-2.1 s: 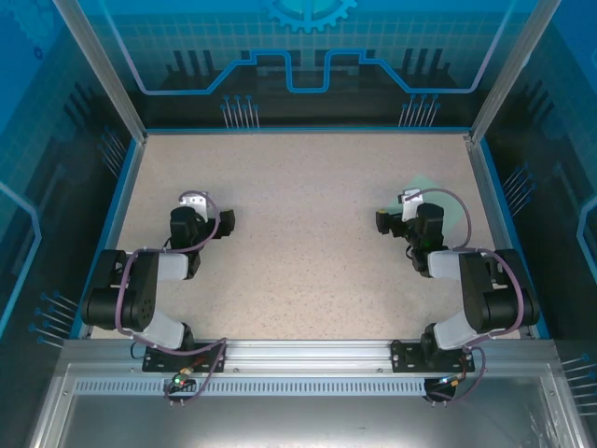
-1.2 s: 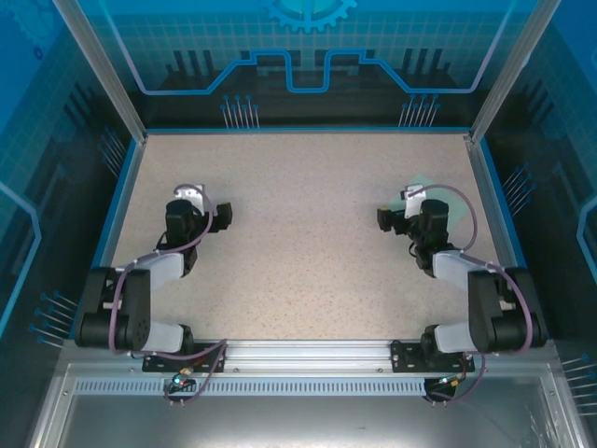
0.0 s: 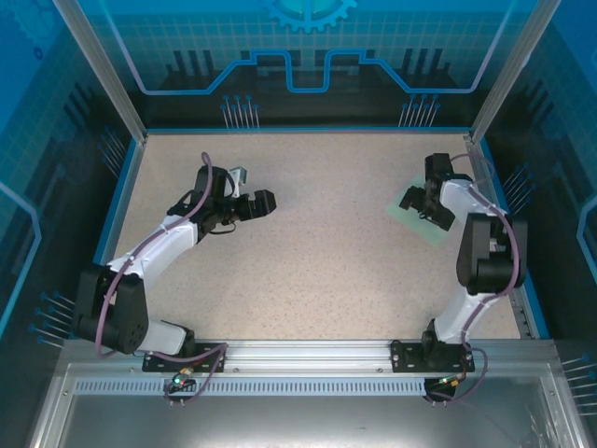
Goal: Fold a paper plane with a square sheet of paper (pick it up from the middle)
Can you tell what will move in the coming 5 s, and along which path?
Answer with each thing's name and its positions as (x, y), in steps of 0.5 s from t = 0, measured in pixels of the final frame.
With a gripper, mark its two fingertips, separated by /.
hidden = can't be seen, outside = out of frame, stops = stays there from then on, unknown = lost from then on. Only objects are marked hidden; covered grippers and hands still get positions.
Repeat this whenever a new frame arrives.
light green square paper sheet: (427, 209) (426, 208) (420, 208) (412, 212) (404, 217) (403, 218) (404, 219) (393, 223) (374, 229) (352, 237) (327, 247)
robot's left gripper: (248, 209)/(273, 203) (248, 211)/(273, 204) (247, 210)/(273, 204) (247, 212)/(273, 206) (244, 212)/(270, 206) (243, 214)/(270, 208) (244, 218)/(270, 212) (244, 219)/(271, 213) (243, 218)/(270, 213) (234, 219)/(262, 215) (226, 227)/(255, 223)
robot's right gripper: (409, 208)/(438, 223) (397, 206)/(423, 221) (388, 206)/(416, 217) (376, 220)/(406, 227) (353, 224)/(383, 232) (384, 211)/(411, 227) (384, 215)/(410, 230) (372, 221)/(398, 234) (349, 228)/(376, 239) (301, 249)/(331, 253) (306, 245)/(338, 252)

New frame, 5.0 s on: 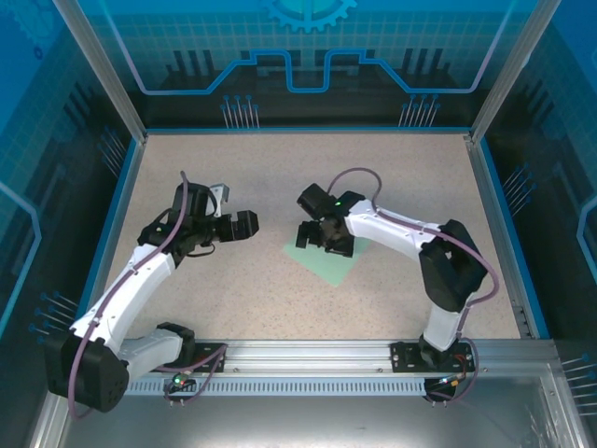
light green square paper sheet: (327, 247) (328, 248) (329, 249) (331, 250) (334, 251) (337, 252) stops
robot's left gripper: (226, 226)/(255, 223) (225, 229)/(255, 225) (225, 229)/(254, 226) (225, 230)/(254, 226) (226, 230)/(255, 227) (239, 239)/(265, 233) (243, 239)/(268, 233) (243, 241)/(268, 235) (244, 241)/(269, 235) (246, 243)/(271, 236) (249, 245)/(274, 238)
robot's right gripper: (306, 245)/(338, 252) (306, 244)/(333, 260) (305, 252)/(334, 263) (321, 267)/(352, 263) (326, 255)/(359, 253) (320, 255)/(352, 253) (320, 251)/(351, 250) (321, 252)/(350, 251) (323, 251)/(350, 251) (329, 250)/(350, 250) (333, 250)/(350, 250)

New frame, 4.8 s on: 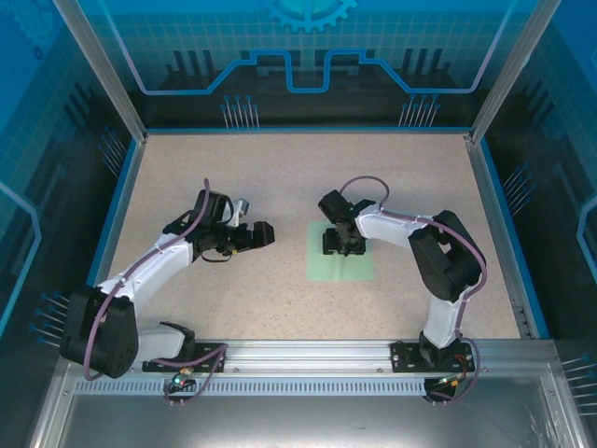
light green square paper sheet: (340, 251) (340, 251) (338, 251) (338, 251) (337, 251) (337, 249) (336, 249) (333, 246) (307, 236) (310, 252) (315, 259)
robot's left gripper: (248, 245)/(273, 238) (249, 245)/(274, 238) (250, 244)/(274, 238) (250, 246)/(274, 239) (250, 246)/(275, 240) (250, 247)/(275, 241) (250, 247)/(275, 241) (250, 247)/(275, 241) (244, 241)/(269, 236) (255, 241)/(279, 233) (276, 252)/(298, 243)
robot's right gripper: (331, 250)/(350, 250) (335, 251)/(349, 250) (331, 248)/(344, 247) (325, 249)/(355, 247) (324, 250)/(350, 249) (327, 249)/(346, 249) (331, 249)/(340, 248) (328, 245)/(334, 245) (297, 232)/(302, 232) (305, 255)/(310, 256) (317, 257)/(324, 259)

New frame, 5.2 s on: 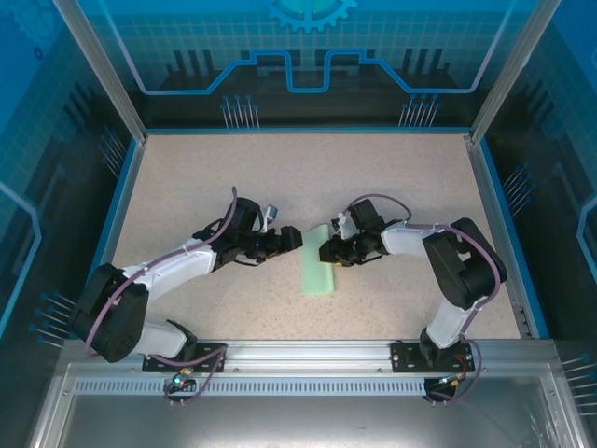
robot's left gripper: (282, 251)/(302, 243) (290, 259)/(307, 253) (300, 272)/(310, 270) (304, 276)/(312, 276) (305, 276)/(313, 276) (308, 275)/(317, 275) (313, 265)/(323, 265) (303, 260)/(315, 260) (299, 260)/(311, 260) stops
robot's right gripper: (319, 260)/(325, 261) (322, 262)/(329, 263) (322, 261)/(329, 263) (322, 261)/(330, 263) (326, 254)/(340, 255) (331, 259)/(342, 259) stops

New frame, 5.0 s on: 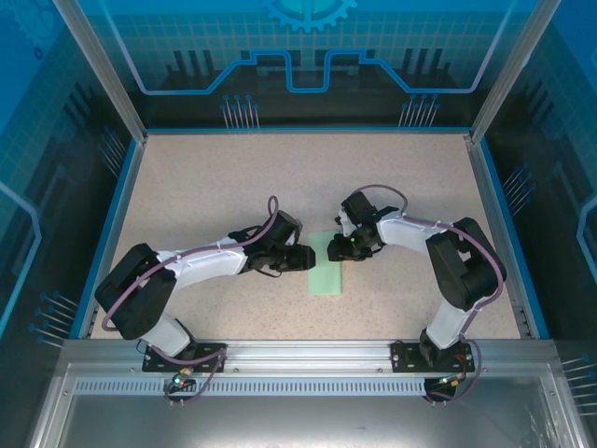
robot's left gripper: (298, 263)/(312, 262) (298, 263)/(312, 262) (300, 265)/(314, 263) (306, 265)/(316, 263) stops
robot's right gripper: (332, 258)/(342, 258) (331, 258)/(342, 259) (331, 258)/(342, 259) (331, 258)/(342, 259) (331, 258)/(342, 259) (331, 259)/(342, 259) (331, 257)/(343, 257) (331, 246)/(338, 247) (332, 253)/(336, 254) (334, 254)/(338, 256) (334, 258)/(338, 259)

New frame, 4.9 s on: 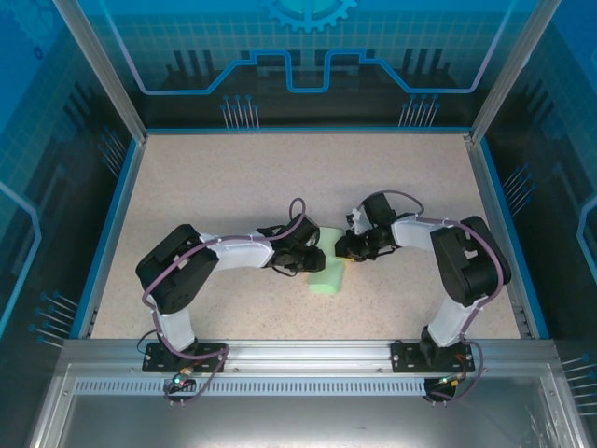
robot's right gripper: (335, 255)/(339, 256) (334, 265)/(338, 266) (330, 273)/(334, 274) (334, 280)/(338, 280) (333, 289)/(337, 289) (333, 294)/(337, 295) (331, 292)/(334, 293) (333, 299)/(336, 299) (337, 273)/(340, 274) (337, 264)/(340, 265) (343, 260)/(347, 261)

